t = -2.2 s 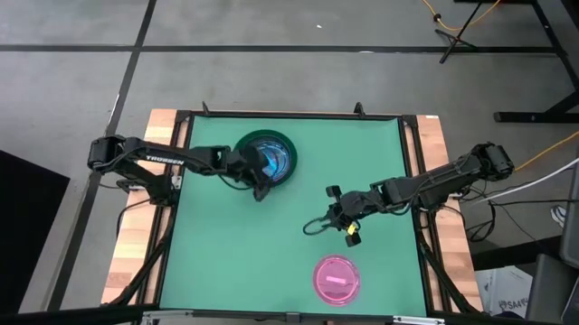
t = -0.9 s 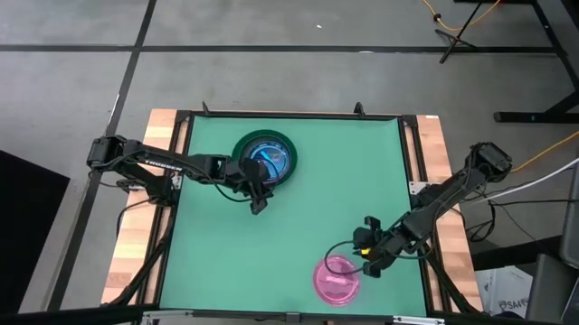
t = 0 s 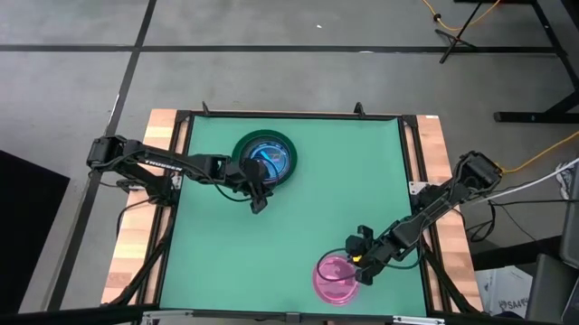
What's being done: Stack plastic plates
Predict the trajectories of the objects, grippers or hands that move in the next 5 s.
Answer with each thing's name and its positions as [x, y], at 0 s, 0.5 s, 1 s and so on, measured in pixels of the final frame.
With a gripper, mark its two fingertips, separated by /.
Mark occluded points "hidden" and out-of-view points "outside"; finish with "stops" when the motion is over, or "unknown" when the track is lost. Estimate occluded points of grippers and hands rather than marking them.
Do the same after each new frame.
pink translucent plastic plate: [336, 280] [339, 279] [341, 281] [343, 283] [334, 280] [321, 254] [307, 219] [300, 207] stops
robot's left gripper: [272, 191]/[273, 194] [272, 191]/[273, 194] [272, 191]/[273, 194] [272, 191]/[273, 194] [272, 191]/[273, 194] [274, 191]/[275, 193] [278, 182]/[280, 185] [278, 181]/[279, 184] [281, 191]/[282, 193] stops
robot's right gripper: [347, 262]/[347, 259] [347, 262]/[347, 259] [346, 262]/[346, 259] [345, 260]/[345, 260] [337, 257]/[337, 257] [328, 237]/[328, 237] [315, 200]/[315, 200] [309, 186]/[309, 186] stops

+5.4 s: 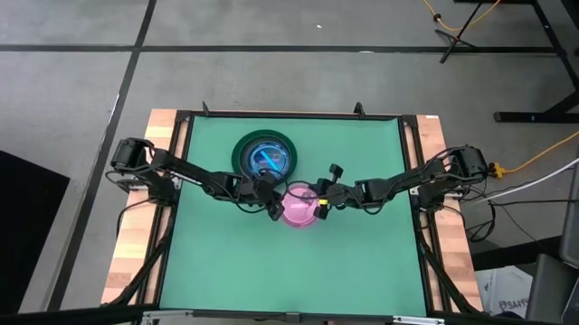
pink translucent plastic plate: [299, 207] [299, 207] [299, 208] [299, 207] [297, 186] [287, 160] [272, 158] [268, 157] [270, 160] stops
robot's left gripper: [282, 196]/[284, 198] [283, 196]/[283, 197] [283, 197]/[283, 197] [284, 196]/[284, 196] [282, 173]/[282, 173] [271, 148]/[271, 148] [252, 148]/[252, 148] [251, 147]/[251, 147] [251, 151]/[254, 152] [252, 152]/[254, 153] [254, 157]/[257, 159]
robot's right gripper: [309, 186]/[309, 186] [309, 186]/[309, 186] [308, 187]/[309, 184] [307, 188]/[309, 182] [315, 185]/[316, 178] [318, 183]/[319, 176] stops

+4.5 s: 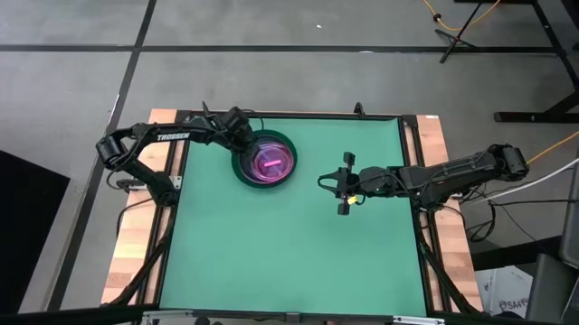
robot's left gripper: [252, 152]/[254, 153] [254, 157]/[257, 159] [257, 164]/[259, 166] [255, 164]/[258, 166] [252, 156]/[254, 158] [253, 147]/[256, 149] [258, 150]/[258, 150] [258, 154]/[258, 154] [222, 154]/[222, 154] [206, 157]/[206, 157] [201, 170]/[201, 170]
robot's right gripper: [319, 184]/[320, 177] [319, 184]/[320, 177] [319, 184]/[320, 177] [319, 184]/[320, 177] [319, 184]/[320, 177] [321, 185]/[322, 178] [319, 182]/[320, 176] [313, 178]/[313, 176] [330, 167]/[330, 167] [364, 161]/[364, 161] [372, 174]/[372, 173]

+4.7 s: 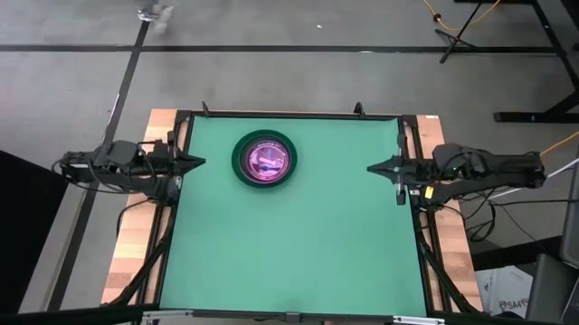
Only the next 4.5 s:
robot's left gripper: [206, 161]/[206, 161] [202, 172]/[202, 172] [217, 182]/[217, 182] [228, 188]/[228, 188] [229, 181]/[229, 181] stops
robot's right gripper: [367, 168]/[367, 167] [377, 174]/[377, 174] [373, 179]/[373, 179] [367, 184]/[367, 184] [363, 186]/[363, 186] stops

